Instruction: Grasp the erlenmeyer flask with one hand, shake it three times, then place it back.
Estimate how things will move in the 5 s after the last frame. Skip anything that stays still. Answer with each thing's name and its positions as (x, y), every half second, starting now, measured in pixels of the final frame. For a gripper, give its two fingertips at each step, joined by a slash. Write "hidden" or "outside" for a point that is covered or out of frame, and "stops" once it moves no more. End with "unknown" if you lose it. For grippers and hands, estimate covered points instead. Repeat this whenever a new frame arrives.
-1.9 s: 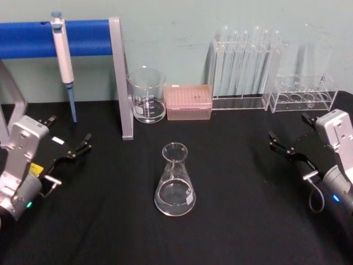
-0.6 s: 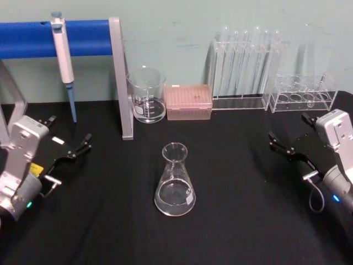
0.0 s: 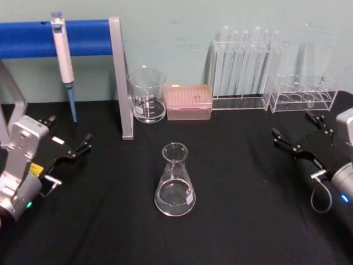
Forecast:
robot's right gripper: (278, 132)/(309, 116) (271, 139)/(299, 120) (248, 156)/(269, 129) (221, 172)/(237, 143) (204, 178)/(218, 148) (188, 179)/(200, 149) (177, 177)/(188, 148) (171, 176)/(182, 148) (168, 175)/(179, 147) (165, 174)/(177, 146) (165, 175)/(177, 147)

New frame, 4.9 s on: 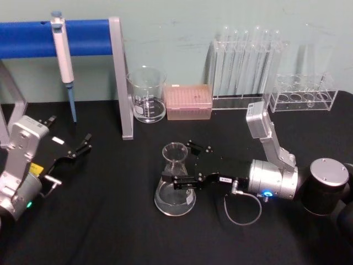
glass erlenmeyer flask: (175, 183) (175, 183) (175, 183) (175, 182) (175, 182) (178, 171) (189, 142) (208, 112) (219, 110) (210, 114) (179, 126)
robot's right gripper: (165, 175)/(177, 147) (165, 175)/(177, 147) (165, 173)/(176, 148) (168, 167)/(173, 154) (168, 167)/(173, 154) (171, 158)/(177, 146) (186, 123)/(195, 113) (206, 91)/(219, 83) (228, 84)/(242, 77) (206, 94)/(219, 85) (163, 113)/(174, 101)

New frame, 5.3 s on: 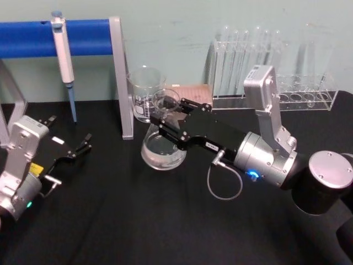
glass erlenmeyer flask: (164, 133) (207, 115) (260, 105) (246, 108) (188, 119) (183, 121) (241, 109) (276, 106) (256, 108) (207, 116) (190, 122)
robot's right gripper: (156, 116)/(167, 103) (200, 96)/(213, 86) (266, 83)/(282, 77) (241, 87)/(256, 80) (181, 100)/(194, 90) (176, 102)/(188, 92) (236, 88)/(251, 81) (281, 84)/(297, 79) (254, 87)/(269, 81) (197, 97)/(210, 88) (182, 103)/(195, 93)

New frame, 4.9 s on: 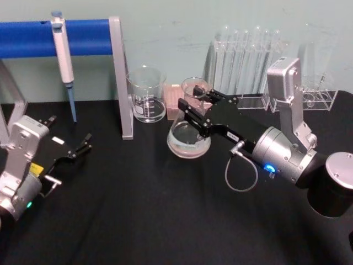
glass erlenmeyer flask: (191, 121) (187, 124) (186, 128) (184, 143) (182, 159) (180, 165) (178, 171) (177, 176) stops
robot's right gripper: (184, 102)/(197, 93) (180, 105)/(192, 95) (178, 107)/(190, 97) (178, 127)/(189, 116) (172, 142)/(182, 131) (167, 150)/(177, 137) (167, 157)/(176, 145) (167, 160)/(175, 148) (167, 162)/(175, 150) stops

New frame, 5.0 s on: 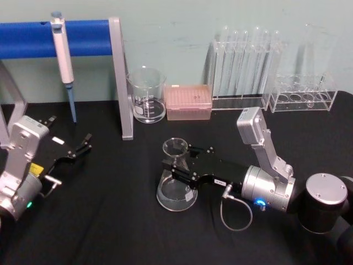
robot's right gripper: (167, 163)/(176, 151) (167, 164)/(176, 152) (163, 170)/(180, 146) (163, 171)/(181, 145) (165, 175)/(184, 148) (185, 183)/(203, 157) (223, 144)/(248, 122) (252, 107)/(286, 95) (252, 124)/(284, 117) (248, 134)/(278, 127) (248, 133)/(279, 127)

